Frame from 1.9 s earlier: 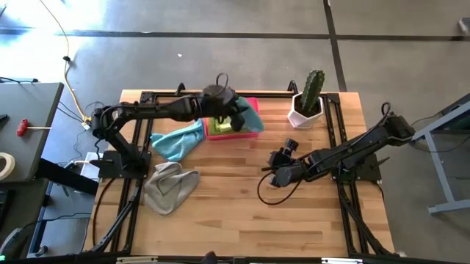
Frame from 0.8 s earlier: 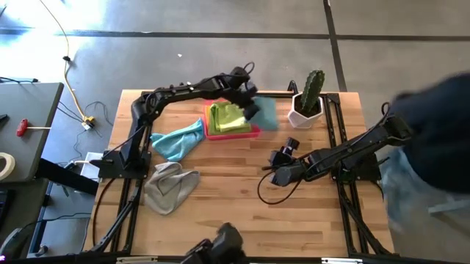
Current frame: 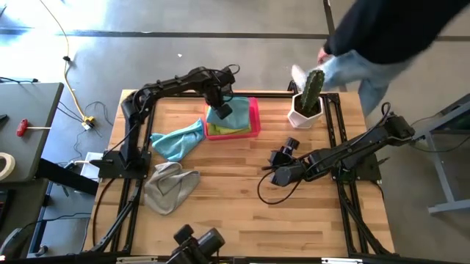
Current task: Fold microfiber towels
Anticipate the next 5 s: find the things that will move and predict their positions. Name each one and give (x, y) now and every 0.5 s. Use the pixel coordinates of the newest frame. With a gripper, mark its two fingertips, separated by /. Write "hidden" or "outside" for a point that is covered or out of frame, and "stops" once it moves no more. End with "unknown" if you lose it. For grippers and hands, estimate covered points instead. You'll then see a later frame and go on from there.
gray towel: (170, 188) (170, 188) (170, 188) (170, 188) (172, 189) (180, 193) (181, 194) (181, 194) (185, 194) (202, 195) (220, 195)
robot's left gripper: (216, 108)/(217, 108) (211, 98)/(214, 103) (198, 120)/(202, 126) (182, 157)/(184, 164) (169, 185)/(173, 191) (203, 204)/(205, 211) (209, 216)/(210, 223) (190, 231)/(191, 238) (184, 231)/(185, 238) (184, 230)/(185, 237) (188, 224)/(190, 232)
robot's right gripper: (268, 159)/(271, 152) (268, 159)/(271, 152) (269, 160)/(272, 153) (268, 161)/(271, 154) (261, 164)/(264, 157) (256, 171)/(259, 164) (228, 185)/(230, 177) (204, 188)/(206, 181) (202, 193)/(203, 186) (214, 191)/(215, 184) (250, 193)/(250, 186)

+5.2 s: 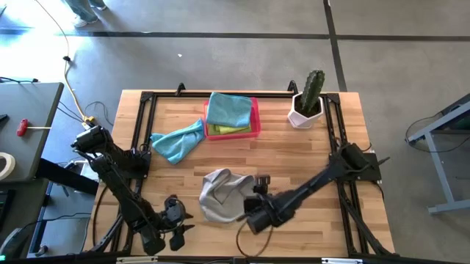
gray towel: (227, 195) (227, 195) (228, 195) (228, 194) (230, 192) (231, 190) (234, 187) (237, 184) stops
robot's left gripper: (194, 219)/(195, 226) (204, 206)/(206, 213) (212, 196)/(214, 203) (212, 196)/(214, 203) (212, 196)/(214, 203) (210, 200)/(212, 208) (213, 192)/(216, 199) (222, 184)/(225, 192) stops
robot's right gripper: (252, 196)/(252, 188) (259, 192)/(261, 185) (243, 196)/(246, 189) (240, 192)/(244, 187) (237, 195)/(241, 190) (250, 187)/(251, 180) (254, 174)/(255, 167) (249, 174)/(252, 167) (245, 170)/(249, 164) (247, 168)/(248, 167) (250, 171)/(251, 169)

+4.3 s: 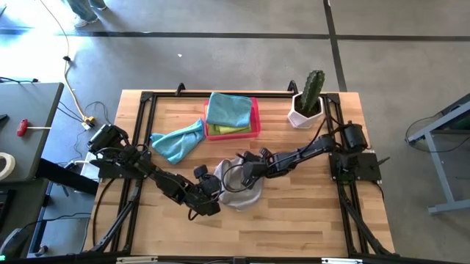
gray towel: (239, 184) (240, 184) (241, 185) (243, 185) (243, 185) (244, 185) (244, 186) (242, 189) (246, 189) (252, 185) (255, 183)
robot's left gripper: (221, 183)/(224, 191) (221, 183)/(224, 191) (221, 183)/(224, 191) (221, 183)/(224, 191) (221, 183)/(224, 191) (224, 179)/(227, 187) (246, 171)/(247, 181) (245, 165)/(247, 173) (241, 158)/(244, 166) (243, 161)/(246, 169) (242, 170)/(244, 175)
robot's right gripper: (246, 169)/(249, 165) (249, 169)/(250, 168) (252, 171)/(253, 168) (255, 172)/(257, 167) (258, 165)/(259, 162) (260, 166)/(260, 165) (257, 181)/(257, 181) (252, 183)/(252, 183) (257, 180)/(257, 180) (261, 172)/(261, 172) (261, 170)/(261, 170)

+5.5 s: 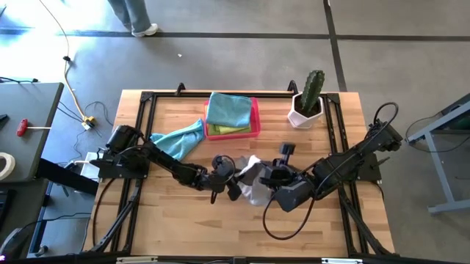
gray towel: (255, 181) (255, 175) (256, 177) (245, 159) (233, 140) (230, 156) (234, 197) (234, 195) (234, 190) stops
robot's left gripper: (242, 171)/(244, 176) (242, 172)/(245, 177) (233, 172)/(233, 172) (216, 149)/(216, 149) (209, 115)/(209, 115) (208, 179)/(208, 179) (211, 228)/(211, 228) (210, 205)/(210, 205) (214, 187)/(214, 187) (210, 179)/(210, 179) (211, 175)/(211, 175)
robot's right gripper: (261, 162)/(261, 162) (260, 158)/(260, 158) (270, 167)/(270, 167) (271, 156)/(271, 156) (271, 116)/(271, 116) (264, 175)/(264, 175) (264, 212)/(264, 212) (262, 200)/(262, 200) (261, 179)/(261, 179) (260, 174)/(260, 174) (259, 171)/(259, 171)

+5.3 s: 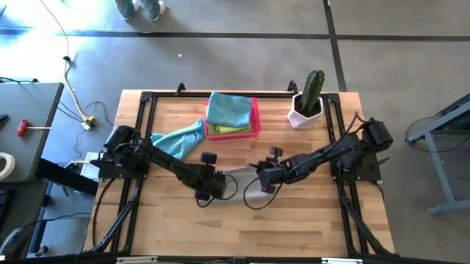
gray towel: (236, 186) (236, 186) (236, 186) (236, 194) (236, 194) (236, 194) (236, 194) (236, 195) (236, 196) (244, 192) (253, 186)
robot's left gripper: (212, 172)/(211, 174) (210, 175)/(210, 181) (201, 188)/(201, 193) (207, 208)/(208, 212) (207, 208)/(208, 212) (208, 207)/(208, 211) (209, 206)/(210, 210) (210, 206)/(211, 210) (212, 206)/(212, 210) (215, 211)/(215, 215) (214, 217)/(214, 221)
robot's right gripper: (260, 170)/(261, 165) (256, 183)/(259, 177) (278, 183)/(281, 178) (270, 180)/(273, 175) (262, 177)/(266, 171) (267, 180)/(271, 173) (265, 181)/(269, 175) (260, 185)/(264, 179) (263, 190)/(263, 190) (273, 182)/(273, 182) (278, 170)/(278, 170)

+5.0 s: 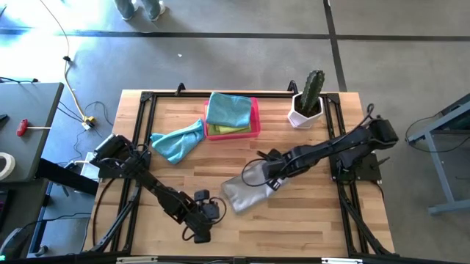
gray towel: (253, 186) (241, 194) (233, 198) (223, 203) (216, 206) (211, 207) (209, 206) (208, 208) stops
robot's left gripper: (214, 217)/(214, 221) (210, 218)/(209, 223) (213, 212)/(212, 216) (209, 218)/(208, 222) (204, 217)/(203, 221) (199, 219)/(199, 224) (199, 219)/(199, 224) (197, 217)/(197, 221) (195, 218)/(195, 223) (190, 220)/(191, 225) (194, 217)/(194, 221)
robot's right gripper: (278, 170)/(278, 170) (260, 183)/(260, 183) (258, 182)/(258, 182) (246, 191)/(246, 191) (241, 193)/(241, 193) (231, 197)/(231, 197) (218, 200)/(218, 200) (209, 208)/(209, 207) (203, 223)/(205, 217) (212, 212)/(213, 205) (214, 234)/(215, 227)

